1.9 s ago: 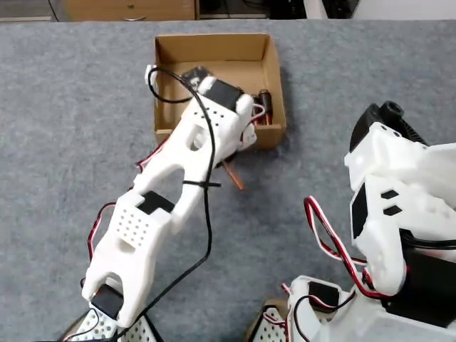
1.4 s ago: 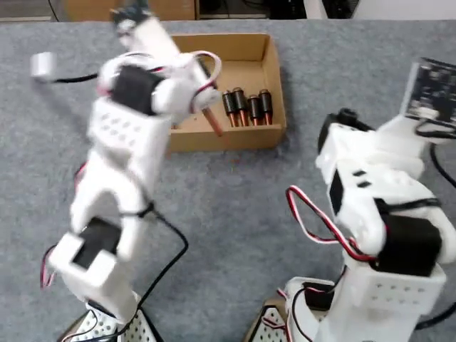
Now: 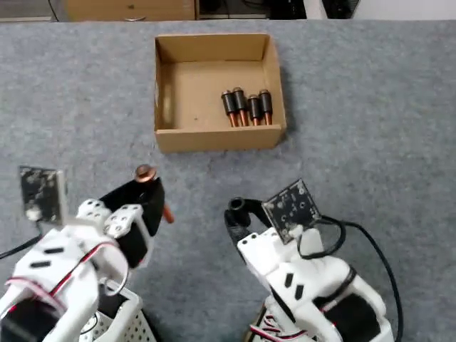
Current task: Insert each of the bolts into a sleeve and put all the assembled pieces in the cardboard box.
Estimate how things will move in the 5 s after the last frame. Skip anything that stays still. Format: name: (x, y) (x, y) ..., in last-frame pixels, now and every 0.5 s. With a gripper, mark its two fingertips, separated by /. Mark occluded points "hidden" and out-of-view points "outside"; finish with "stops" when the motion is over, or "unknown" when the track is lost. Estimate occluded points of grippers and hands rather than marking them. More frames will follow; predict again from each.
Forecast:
copper bolt: (157, 195) (179, 177) (201, 159) (201, 160) (197, 167) (195, 172) (195, 173) (195, 175) (195, 177) (193, 179) (191, 181)
black sleeve: (239, 212) (227, 206) (215, 200) (211, 203) (208, 207) (207, 207) (207, 207) (207, 207) (207, 207) (203, 212) (201, 216)
left gripper: (141, 180)/(158, 179) (164, 162)/(182, 162) (188, 144)/(205, 145) (188, 145)/(205, 146) (183, 150)/(200, 151) (182, 156)/(198, 157) (182, 157)/(199, 158) (182, 158)/(199, 159) (181, 160)/(198, 161) stops
right gripper: (229, 214)/(247, 204) (218, 209)/(235, 198) (207, 204)/(223, 193) (202, 207)/(218, 195) (199, 211)/(215, 199) (199, 211)/(215, 199) (199, 211)/(215, 199) (199, 211)/(215, 199) (199, 211)/(215, 198) (195, 217)/(210, 203) (191, 221)/(206, 206)

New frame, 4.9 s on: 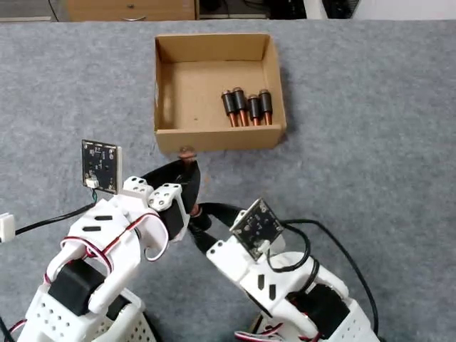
copper bolt: (191, 181) (192, 179) (191, 182) (201, 188) (211, 193) (222, 198) (260, 152) (272, 70) (247, 41) (231, 68) (220, 92)
black sleeve: (199, 217) (205, 212) (205, 211) (210, 206) (216, 201) (221, 196) (260, 151) (272, 68) (247, 37) (231, 63) (221, 86)
left gripper: (181, 161)/(196, 162) (178, 162)/(195, 162) (176, 168)/(193, 167) (173, 162)/(197, 163) (169, 155)/(201, 158) (166, 149)/(204, 154) (124, 153)/(136, 154) (123, 197)/(129, 197) (124, 215)/(131, 217) (124, 219)/(130, 221) (124, 219)/(130, 221)
right gripper: (190, 223)/(204, 208) (195, 214)/(211, 200) (195, 214)/(211, 199) (200, 208)/(217, 195) (205, 202)/(223, 190) (210, 196)/(229, 185) (249, 150)/(271, 143) (260, 67)/(285, 61) (238, 37)/(257, 35) (224, 65)/(239, 62) (222, 83)/(239, 80)

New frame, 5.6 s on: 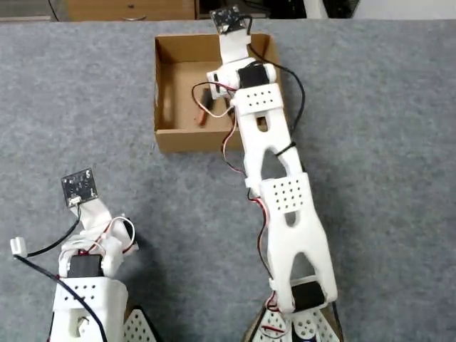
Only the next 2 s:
copper bolt: (205, 107) (166, 106) (172, 106) (176, 106) (176, 106)
black sleeve: (207, 99) (167, 98) (174, 98) (178, 98) (178, 98)
left gripper: (124, 219)/(130, 221) (124, 219)/(130, 221) (119, 217)/(126, 218) (113, 214)/(121, 214) (108, 209)/(117, 209)
right gripper: (222, 87)/(245, 83) (232, 74)/(256, 71) (262, 115)/(302, 106) (276, 153)/(318, 144) (265, 180)/(293, 178)

